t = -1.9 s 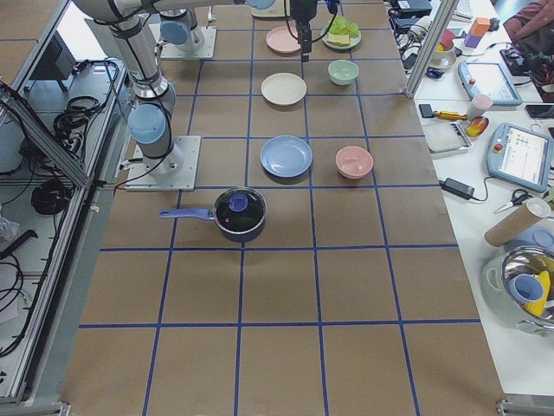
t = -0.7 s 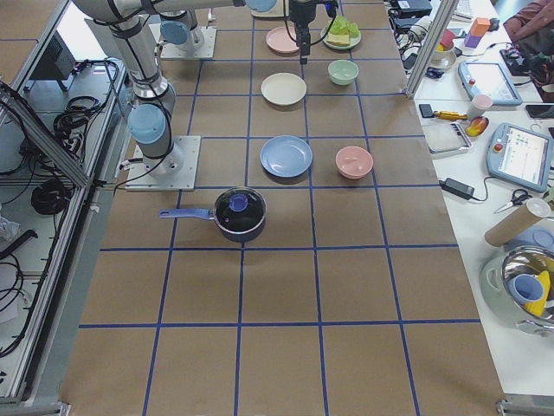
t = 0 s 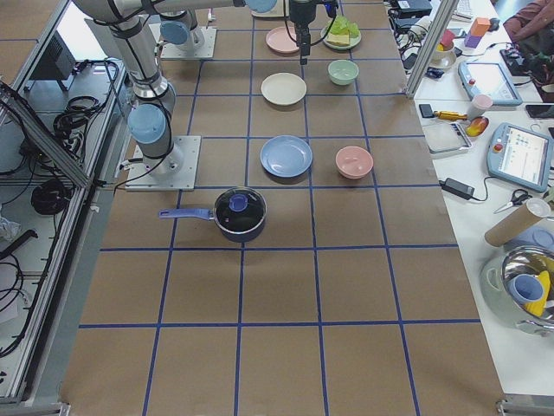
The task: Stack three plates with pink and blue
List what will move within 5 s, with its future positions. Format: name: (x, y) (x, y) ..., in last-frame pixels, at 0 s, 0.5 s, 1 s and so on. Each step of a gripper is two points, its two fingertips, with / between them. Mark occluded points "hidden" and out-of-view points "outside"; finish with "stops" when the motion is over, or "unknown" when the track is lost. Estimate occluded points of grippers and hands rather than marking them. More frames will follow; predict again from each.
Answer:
robot's left gripper: outside outside outside outside outside outside outside outside outside outside/(296, 10) (291, 20)/(290, 32)
robot's right gripper: (300, 47)/(304, 64) (301, 50)/(305, 67) (306, 65)/(310, 83) (306, 85)/(311, 104) (306, 113)/(311, 132) (304, 130)/(309, 149) (306, 139)/(311, 158) (308, 142)/(313, 161) (310, 144)/(315, 162) (303, 149)/(308, 168) (296, 155)/(301, 174)

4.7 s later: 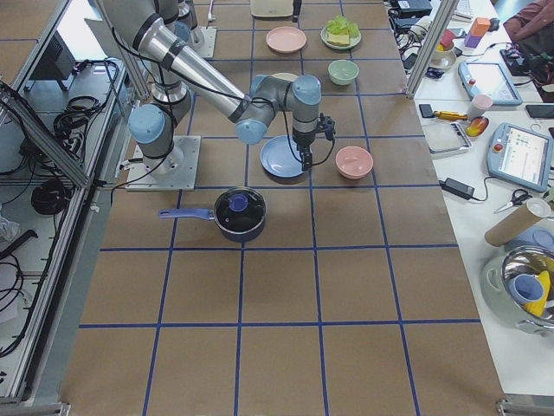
pink plate: (286, 39) (286, 39) (286, 39) (288, 40) (291, 40) (294, 43) (297, 48) (295, 57) (289, 69) (284, 80) (283, 84)
blue plate: (286, 156) (286, 156) (286, 156) (286, 156) (286, 156) (286, 156) (286, 156) (288, 156) (292, 156) (297, 156) (300, 146)
robot's left gripper: (295, 9)/(294, 21) (290, 25)/(289, 38) (289, 36)/(288, 48) (289, 42)/(288, 52) (289, 50)/(289, 51) (295, 48)/(295, 49) (301, 52)/(301, 52) (294, 70)/(294, 71) (286, 83)/(286, 84) (284, 85)/(284, 86) (287, 78)/(288, 87)
robot's right gripper: (300, 151)/(305, 170) (293, 158)/(299, 177) (291, 162)/(297, 181) (290, 166)/(296, 184) (289, 170)/(293, 185) (288, 174)/(290, 185) (287, 174)/(288, 184) (287, 176)/(288, 182) (289, 177)/(289, 178) (298, 175)/(298, 176) (307, 167)/(307, 168)

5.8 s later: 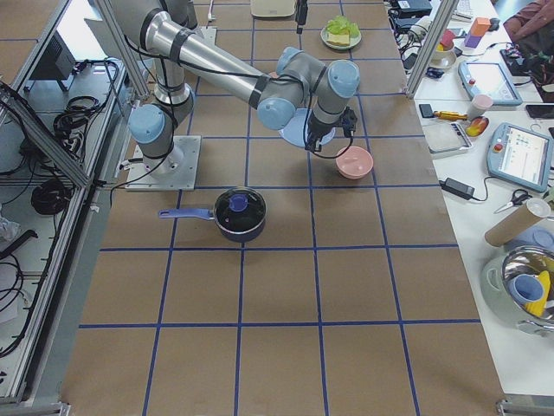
blue plate: (306, 127) (303, 111) (300, 94) (297, 83) (293, 87) (290, 86) (287, 85) stops
robot's left gripper: (298, 23)/(300, 33) outside outside outside outside stops
robot's right gripper: (308, 148)/(308, 149) (308, 123)/(308, 124) (305, 107)/(305, 108) (296, 95)/(296, 96) (292, 100)/(292, 101) (288, 97)/(288, 97) (284, 96)/(284, 97) stops

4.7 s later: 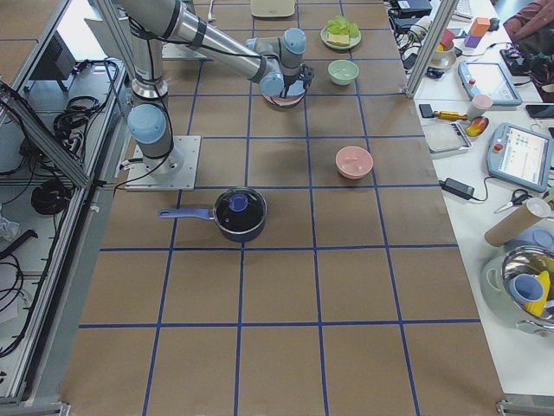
robot's right gripper: (283, 96)/(283, 96) (282, 97)/(282, 98) (280, 99)/(280, 100) (288, 89)/(286, 102) (302, 83)/(301, 96) (308, 77)/(309, 90) (301, 74)/(303, 87) (296, 64)/(298, 82) (291, 56)/(293, 74) stops

